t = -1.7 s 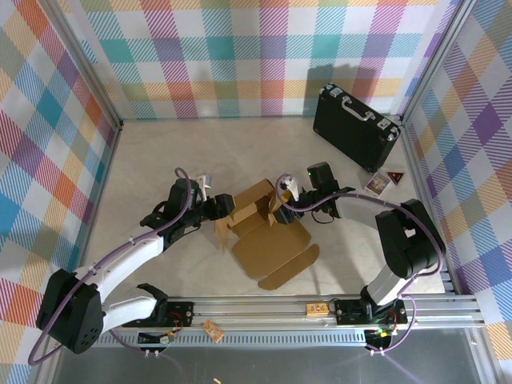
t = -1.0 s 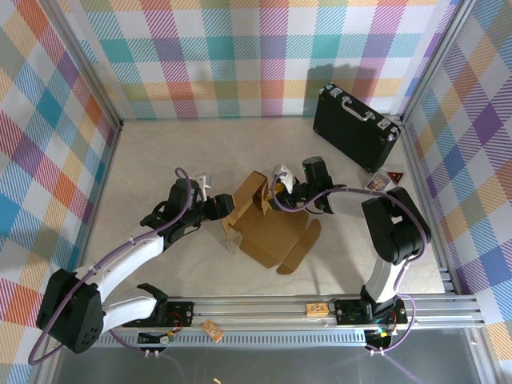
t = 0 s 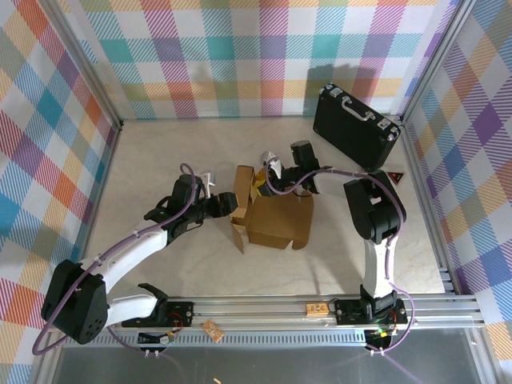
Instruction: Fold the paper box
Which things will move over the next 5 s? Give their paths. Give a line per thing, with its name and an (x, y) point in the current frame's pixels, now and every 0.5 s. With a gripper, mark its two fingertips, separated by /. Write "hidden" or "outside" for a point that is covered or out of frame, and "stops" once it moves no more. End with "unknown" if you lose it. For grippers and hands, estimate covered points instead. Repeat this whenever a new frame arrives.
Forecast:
brown cardboard box: (270, 210) (267, 206) (265, 204) (265, 203) (262, 202) (259, 202) (257, 200) (250, 190) (249, 186) (246, 206) (262, 231)
robot's left gripper: (221, 203)/(236, 201) (222, 202)/(236, 200) (223, 202)/(238, 201) (221, 203)/(236, 201) (219, 203)/(233, 201) (224, 201)/(236, 199) (225, 198)/(236, 197) (204, 199)/(223, 193) (205, 193)/(223, 186) (206, 186)/(224, 180) (210, 194)/(225, 189)
robot's right gripper: (253, 188)/(255, 180) (248, 181)/(249, 170) (246, 183)/(244, 169) (246, 185)/(244, 171) (245, 183)/(242, 168) (239, 188)/(236, 175) (237, 190)/(234, 178) (242, 201)/(240, 189) (234, 221)/(232, 208) (213, 233)/(210, 219) (219, 236)/(216, 221)

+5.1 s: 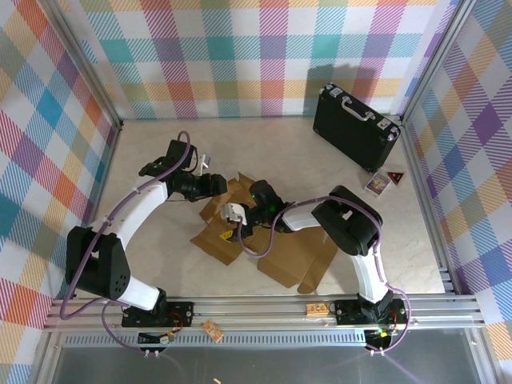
brown cardboard box: (266, 236) (266, 236) (266, 236) (263, 237) (259, 221) (254, 219) (256, 220) (259, 218) (262, 217) stops
robot's left gripper: (210, 194)/(225, 190) (197, 196)/(215, 192) (194, 198)/(212, 193) (192, 196)/(211, 191) (179, 177)/(204, 174) (184, 194)/(207, 191) (211, 207)/(224, 202) (208, 223)/(219, 217) (211, 225)/(221, 218) (218, 230)/(228, 226) (219, 227)/(230, 226)
robot's right gripper: (222, 235)/(220, 219) (237, 180)/(244, 165) (251, 191)/(259, 181) (255, 189)/(255, 188) (252, 179)/(253, 178) stops

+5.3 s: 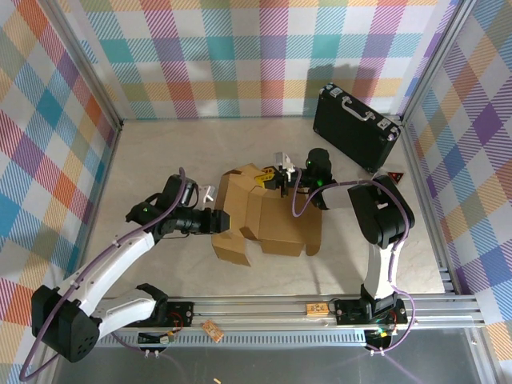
brown cardboard box: (264, 215) (259, 214) (249, 207) (250, 216) (250, 222) stops
robot's left gripper: (218, 225)/(230, 224) (213, 221)/(224, 222) (207, 205)/(219, 209) (210, 210)/(221, 216) stops
robot's right gripper: (256, 179)/(256, 178) (256, 181)/(257, 172) (272, 163)/(276, 154) (280, 164)/(285, 162) (265, 186)/(268, 184) (256, 194)/(258, 189) (248, 193)/(250, 184) (241, 187)/(243, 181) (241, 187)/(243, 181) (243, 185)/(243, 183) (243, 182)/(243, 181)

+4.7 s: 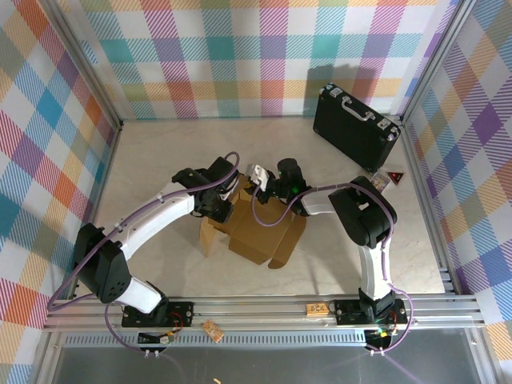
robot's right gripper: (243, 184)/(244, 182) (243, 183)/(243, 181) (242, 183)/(242, 180) (241, 184)/(242, 180) (240, 181)/(241, 178) (240, 183)/(243, 175) (248, 188)/(253, 173) (259, 190)/(266, 174) (275, 181)/(286, 174) (258, 171)/(265, 170) (243, 174)/(250, 173)

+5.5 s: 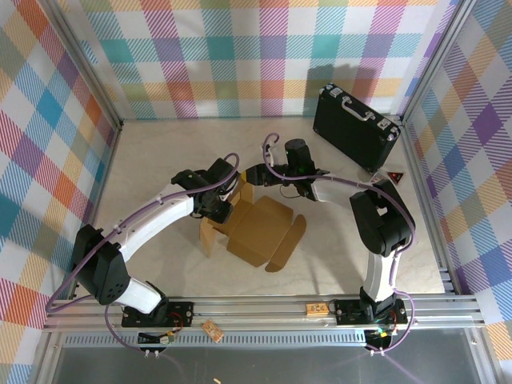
brown cardboard box: (251, 222) (251, 222) (251, 223) (251, 224) (251, 225) (252, 224) (254, 222) (260, 215) (261, 206) (249, 209) (238, 216)
robot's left gripper: (212, 210)/(223, 215) (212, 210)/(223, 215) (213, 209)/(223, 215) (213, 210)/(224, 216) (214, 210)/(224, 216) (214, 212)/(225, 217) (214, 213)/(225, 217) (218, 212)/(229, 212) (219, 227)/(232, 221) (191, 233)/(212, 222) (183, 210)/(208, 201)
robot's right gripper: (243, 175)/(249, 174) (244, 175)/(248, 175) (244, 175)/(248, 175) (245, 174)/(251, 173) (263, 156)/(271, 153) (271, 176)/(280, 173) (274, 198)/(283, 192) (268, 206)/(276, 194) (267, 215)/(275, 200) (273, 224)/(281, 211) (279, 224)/(288, 214)

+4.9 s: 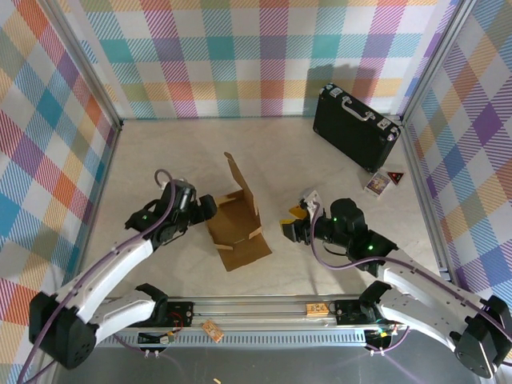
brown cardboard box: (238, 218) (240, 212) (245, 208) (251, 202) (252, 202) (254, 202) (258, 202) stops
robot's left gripper: (183, 213)/(208, 204) (188, 203)/(207, 192) (201, 215)/(216, 206) (213, 242)/(229, 235) (195, 208)/(215, 200) (215, 220)/(229, 216) (217, 238)/(233, 235) (216, 227)/(231, 225) (227, 228)/(239, 227) (233, 231)/(244, 230) (235, 233)/(246, 232)
robot's right gripper: (280, 222)/(289, 212) (264, 238)/(274, 225) (268, 211)/(280, 202) (275, 184)/(288, 175) (279, 189)/(293, 178) (301, 222)/(314, 219) (297, 232)/(310, 234) (289, 225)/(299, 227) (277, 224)/(287, 224) (271, 222)/(280, 222) (265, 222)/(274, 221)

